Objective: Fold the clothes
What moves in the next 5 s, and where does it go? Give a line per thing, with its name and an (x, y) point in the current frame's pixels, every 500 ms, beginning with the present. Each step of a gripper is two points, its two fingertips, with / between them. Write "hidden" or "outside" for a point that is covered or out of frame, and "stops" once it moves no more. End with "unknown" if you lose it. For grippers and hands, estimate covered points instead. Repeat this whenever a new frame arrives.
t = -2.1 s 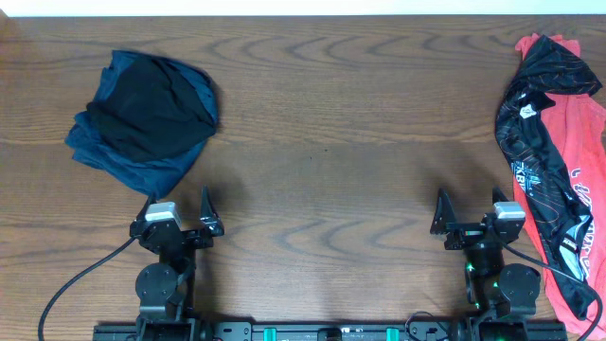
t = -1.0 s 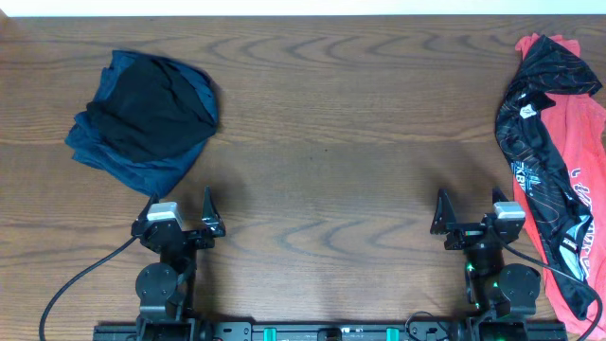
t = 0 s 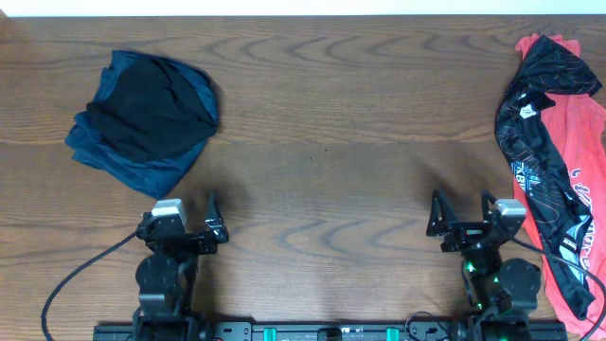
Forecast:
black printed jersey: (545, 163) (545, 163) (545, 163) (545, 163) (545, 163) (545, 163) (542, 153) (496, 157) (450, 160) (441, 162) (440, 162)
robot's left gripper: (165, 202)/(213, 196) (174, 192)/(223, 187) (185, 190)/(232, 185) (186, 190)/(232, 185) (186, 190)/(232, 185) (186, 190)/(232, 185) (186, 190)/(232, 185) (186, 190)/(232, 184) (186, 190)/(232, 184) (194, 174)/(240, 171) (261, 167)/(301, 174)
robot's right gripper: (436, 192)/(481, 192) (451, 180)/(501, 188) (474, 145)/(509, 153) (544, 149)/(567, 161) (545, 165)/(567, 176) (557, 168)/(557, 168) (523, 134)/(523, 134) (383, 172)/(383, 172) (299, 150)/(309, 143) (346, 140)/(385, 129) (413, 173)/(458, 170)

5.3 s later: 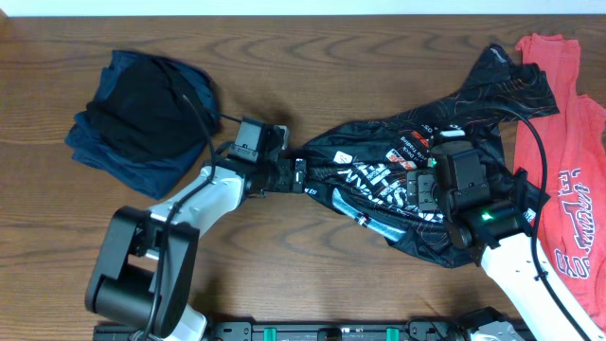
black printed jersey: (439, 163) (439, 163) (387, 153) (333, 143) (332, 143) (332, 143) (331, 144) (314, 144) (302, 145) stops
robot's left gripper: (271, 172)/(309, 175) (309, 173)/(312, 173) (253, 99)/(254, 99) (235, 168)/(276, 160) (251, 212)/(294, 206) (267, 224)/(296, 217) (284, 222)/(294, 219) (236, 227)/(237, 227) (218, 222)/(219, 222) stops
robot's right gripper: (414, 175)/(459, 172) (414, 175)/(459, 172) (415, 177)/(459, 175) (415, 177)/(460, 175) (414, 177)/(460, 175) (415, 179)/(460, 177) (415, 179)/(460, 177) (414, 178)/(460, 176) (417, 163)/(459, 158) (413, 157)/(443, 150) (437, 152)/(437, 152)

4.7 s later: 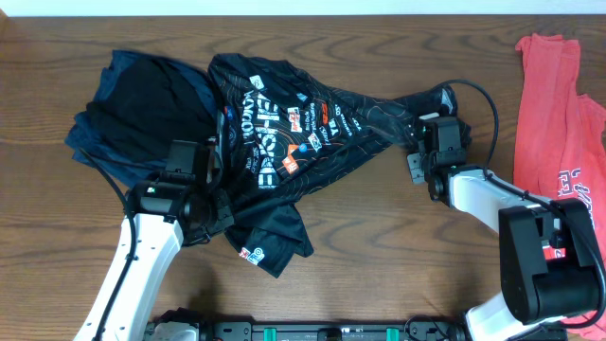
black printed jersey: (303, 145) (302, 147) (315, 154) (315, 154) (315, 154) (315, 154) (315, 156) (337, 184) (367, 184) (364, 186) (362, 187)
robot's left gripper: (218, 223)/(219, 223) (218, 223)/(218, 223) (217, 223)/(218, 223) (217, 218)/(218, 217) (217, 218)/(218, 217) (217, 217)/(218, 216) (218, 213)/(219, 212) (218, 210)/(219, 210) (219, 201)/(220, 200) stops
robot's right gripper: (428, 158)/(428, 158) (468, 88)/(468, 88) (454, 106)/(498, 115) (460, 115)/(504, 125) (474, 136)/(480, 137) (487, 128)/(487, 128) (476, 164)/(476, 164) (499, 161)/(499, 161) (511, 47)/(513, 47) (518, 86)/(547, 96) (483, 140)/(524, 150)

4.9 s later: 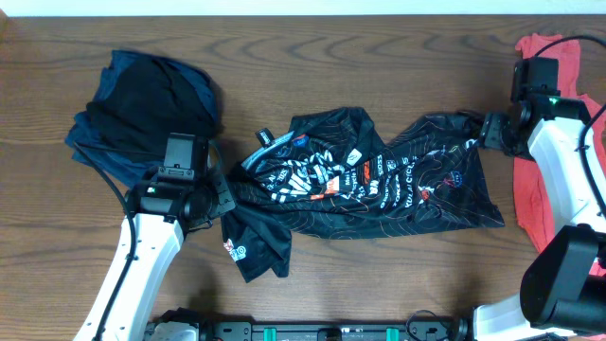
robot's right gripper: (489, 140)/(530, 151) (461, 100)/(504, 107) (464, 103)/(505, 112) (444, 117)/(468, 115) (455, 89)/(475, 91) (470, 105)/(501, 124) (438, 134)/(465, 134) (428, 124)/(448, 119) (437, 117)/(437, 117) (425, 116)/(434, 113) (429, 108)/(434, 108)

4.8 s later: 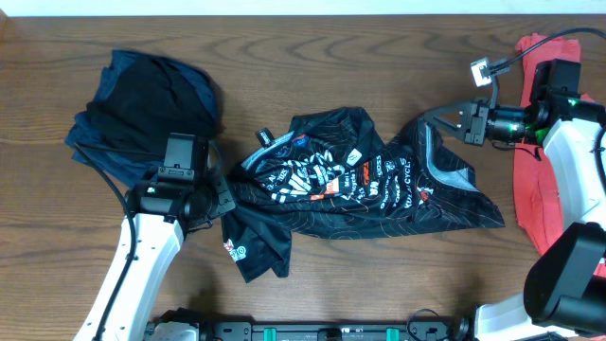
black printed jersey: (354, 189) (350, 190) (347, 191) (345, 192) (343, 192) (341, 192) (341, 192) (340, 190) (336, 182) (335, 187) (334, 191)
robot's left gripper: (219, 200)/(221, 200) (208, 203)/(232, 195) (243, 168)/(271, 161) (329, 150)/(356, 153) (372, 154)/(403, 167) (380, 137)/(400, 148) (389, 137)/(390, 137) (382, 122)/(383, 122) (334, 61)/(377, 66) (306, 185)/(346, 187) (250, 210)/(295, 210)
robot's right gripper: (426, 113)/(427, 112) (432, 121)/(438, 123) (391, 141)/(397, 139) (386, 135)/(388, 129) (385, 134)/(387, 125) (385, 133)/(387, 125) (386, 131)/(386, 124) (402, 111)/(410, 110) (439, 135)/(460, 141) (464, 182)/(492, 187) (461, 208)/(490, 213)

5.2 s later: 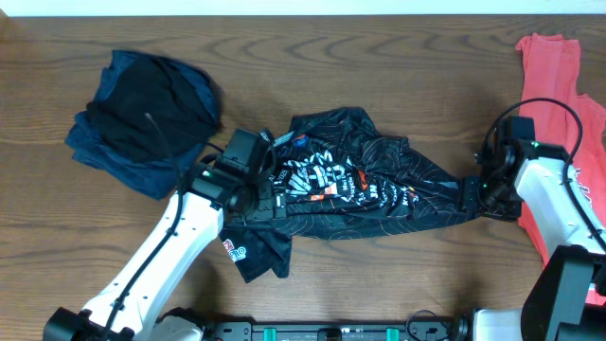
robot's left gripper: (234, 210)/(279, 206) (230, 207)/(275, 203) (231, 205)/(276, 200) (231, 204)/(276, 199) (231, 204)/(276, 199) (231, 204)/(276, 199) (231, 204)/(276, 199) (231, 204)/(276, 199) (225, 219)/(271, 214) (217, 242)/(261, 229) (226, 256)/(254, 245)
robot's right gripper: (459, 207)/(487, 213) (462, 211)/(476, 214) (460, 215)/(460, 215) (472, 156)/(486, 160) (479, 163)/(491, 167) (455, 168)/(467, 173) (458, 171)/(458, 171) (487, 158)/(487, 158) (508, 201)/(508, 201) (513, 202)/(513, 202) (514, 202)/(514, 202)

